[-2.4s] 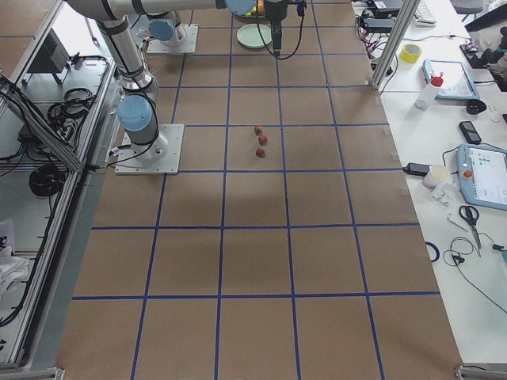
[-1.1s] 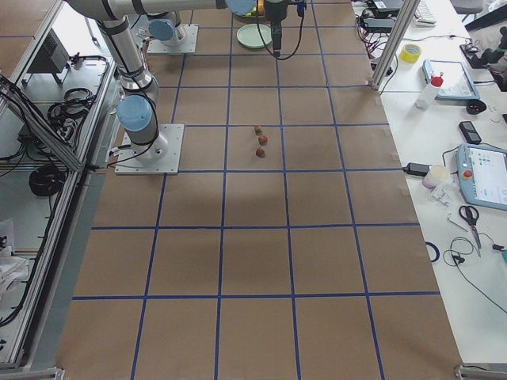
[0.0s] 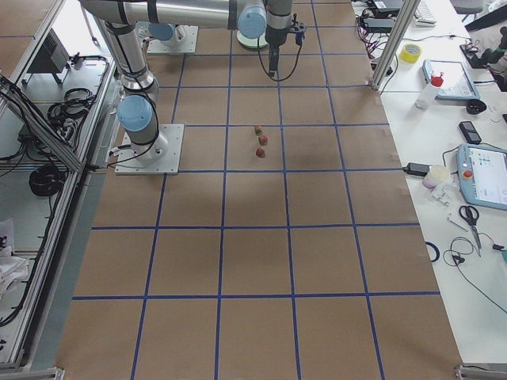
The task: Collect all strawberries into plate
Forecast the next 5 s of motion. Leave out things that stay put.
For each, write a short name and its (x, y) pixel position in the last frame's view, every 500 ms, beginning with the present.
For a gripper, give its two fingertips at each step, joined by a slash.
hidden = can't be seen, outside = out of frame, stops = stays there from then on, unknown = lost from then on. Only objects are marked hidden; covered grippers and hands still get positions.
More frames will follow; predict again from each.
robot's right gripper: (272, 60)/(271, 75) (265, 94)/(261, 108) (263, 116)/(256, 130) (264, 121)/(257, 135) (259, 127)/(256, 133) (262, 119)/(260, 124) (263, 87)/(262, 92) (258, 70)/(257, 76) (255, 67)/(254, 75) (262, 65)/(260, 79) (273, 82)/(271, 98)

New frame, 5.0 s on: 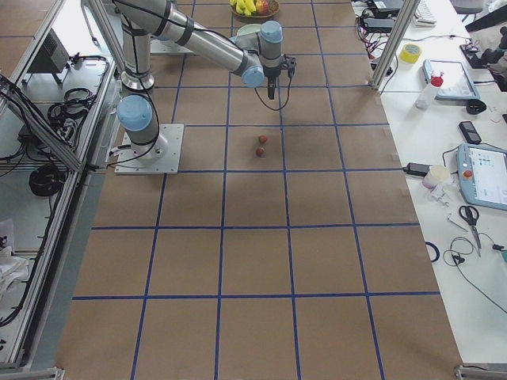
red strawberry: (262, 140) (262, 140) (262, 140) (262, 140) (263, 129) (264, 117) (265, 105) hidden hidden hidden (258, 80)
robot's right gripper: (273, 84)/(271, 100) (278, 106)/(278, 121) (273, 122)/(273, 138) (265, 129)/(265, 143) (263, 134)/(263, 143) (265, 130)/(264, 136) (266, 102)/(265, 107) (261, 80)/(260, 85) (260, 73)/(258, 79) (261, 71)/(258, 83) (269, 79)/(267, 94)

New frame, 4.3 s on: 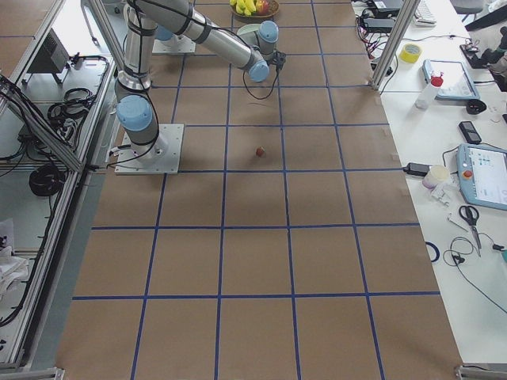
red strawberry: (260, 152) (260, 152) (260, 152) (260, 152) (260, 152) (260, 152) (260, 150) (263, 137) (267, 116) (271, 94) (273, 82)
robot's right gripper: (260, 72)/(258, 80) (266, 75)/(263, 90) (275, 93)/(275, 108) (274, 118)/(275, 134) (266, 137)/(265, 152) (262, 141)/(261, 155) (262, 146)/(262, 154) (265, 145)/(265, 151) (271, 119)/(270, 125) (273, 89)/(272, 94) (271, 62)/(270, 67)

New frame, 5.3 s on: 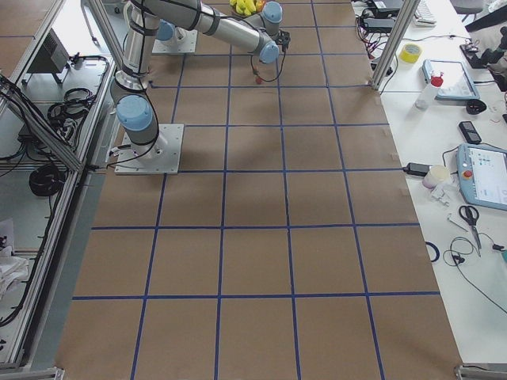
robot's left gripper: outside/(259, 1) outside/(259, 1) outside/(259, 1) outside/(259, 1) outside/(259, 3) outside/(256, 9) (251, 9)/(252, 18) (248, 31)/(249, 40) (242, 46)/(243, 55) (241, 57)/(242, 66) (239, 63)/(241, 71)
robot's right gripper: (265, 57)/(264, 62) (262, 57)/(262, 63) (263, 52)/(261, 67) (264, 52)/(263, 66) (278, 63)/(278, 78) (285, 48)/(285, 63) (292, 43)/(295, 57) (278, 45)/(280, 59) (273, 49)/(277, 63) stops

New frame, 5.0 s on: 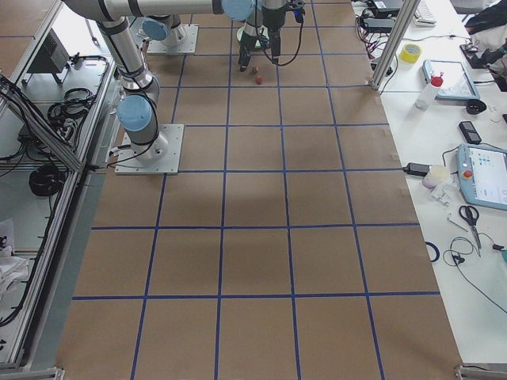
red strawberry: (243, 66) (247, 61) (250, 57) hidden hidden (249, 30) stops
robot's left gripper: (239, 63)/(241, 71) (243, 64)/(244, 67) (249, 50)/(250, 54) (260, 29)/(260, 33) (261, 25)/(261, 29) (260, 20)/(262, 30) (262, 30)/(265, 40) (256, 49)/(264, 57) (250, 59)/(259, 67) (249, 64)/(258, 71) (253, 67)/(257, 71)

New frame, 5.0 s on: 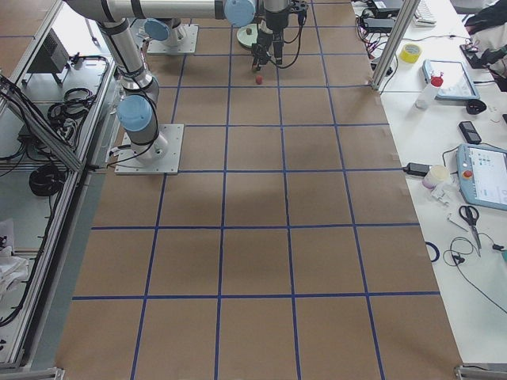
red strawberry: (255, 70) (261, 57) (260, 48) (254, 43) (249, 38) (249, 40) stops
robot's left gripper: (253, 67)/(257, 70) (260, 56)/(264, 60) (262, 39)/(264, 43) (259, 26)/(259, 31) (256, 23)/(256, 31) (261, 30)/(265, 40) (261, 48)/(272, 56) (257, 63)/(270, 72) (255, 71)/(267, 79) (254, 76)/(264, 83) (259, 74)/(264, 77)

